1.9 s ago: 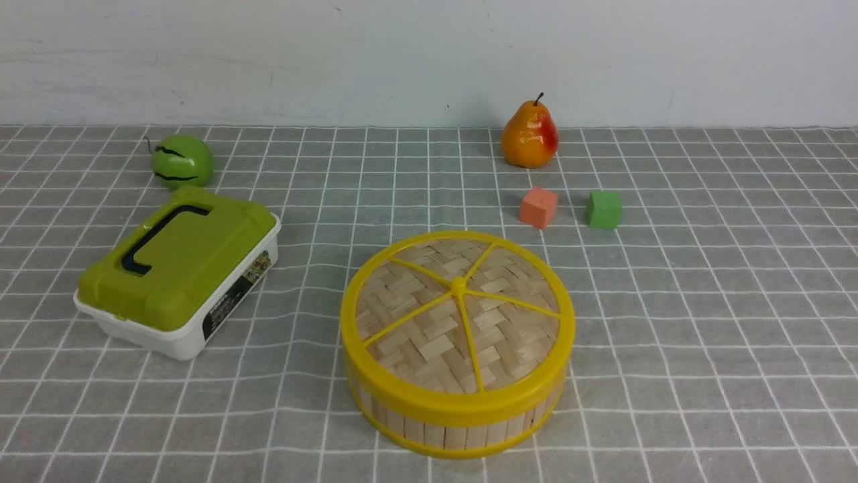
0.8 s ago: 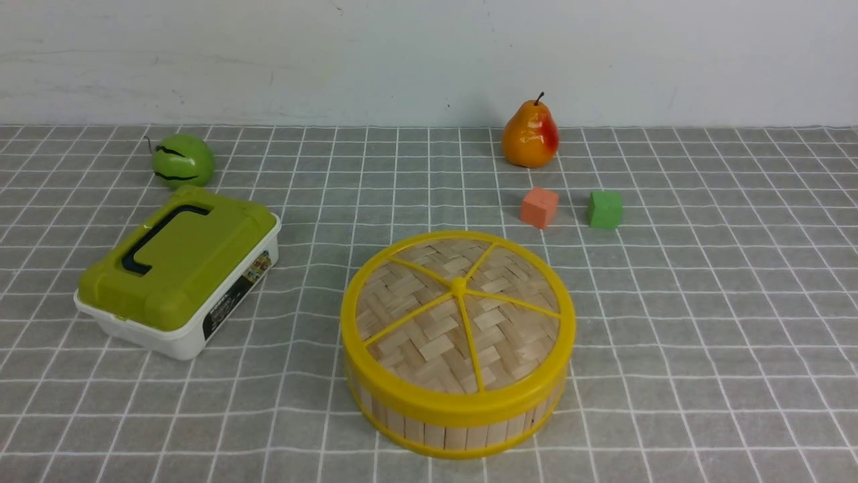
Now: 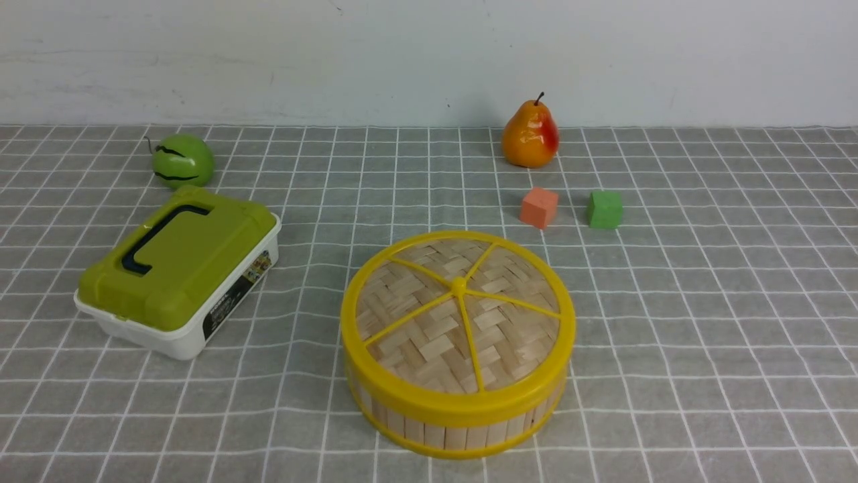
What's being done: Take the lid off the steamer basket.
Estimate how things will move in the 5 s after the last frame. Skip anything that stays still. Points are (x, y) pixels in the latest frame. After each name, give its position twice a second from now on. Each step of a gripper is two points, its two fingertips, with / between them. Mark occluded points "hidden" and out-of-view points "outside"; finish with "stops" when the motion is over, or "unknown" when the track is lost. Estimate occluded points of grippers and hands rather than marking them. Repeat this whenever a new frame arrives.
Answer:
robot's right gripper: outside outside outside outside (835, 174)/(837, 173) (621, 205)/(623, 203) (446, 266)/(470, 245) (436, 296)/(460, 276) (436, 293)/(460, 275) stops

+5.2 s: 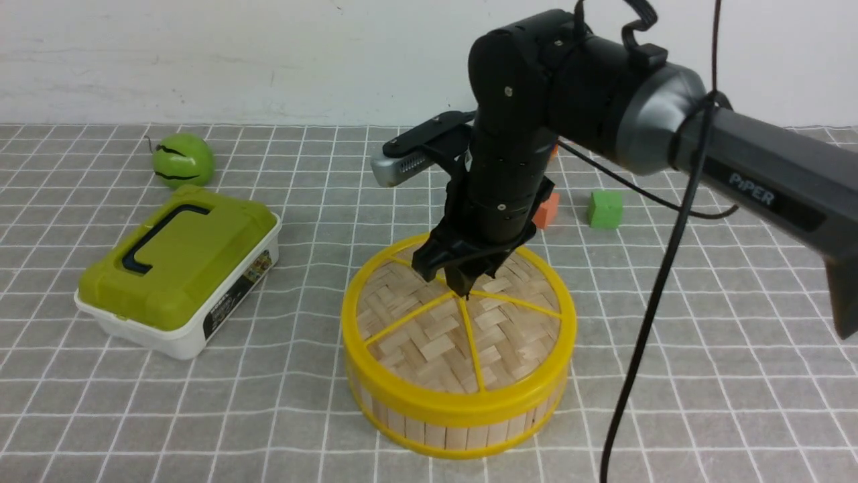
woven bamboo steamer lid with yellow rim: (459, 321) (459, 321) (460, 303) (517, 228) (718, 237) (705, 350) (698, 357) stops
robot's right gripper: (453, 288)/(478, 271) (448, 302)/(472, 285) (460, 295)/(467, 289) (494, 170)/(502, 163) (743, 248)/(754, 245) (702, 333)/(719, 329) (793, 231)/(837, 221) outside outside outside outside

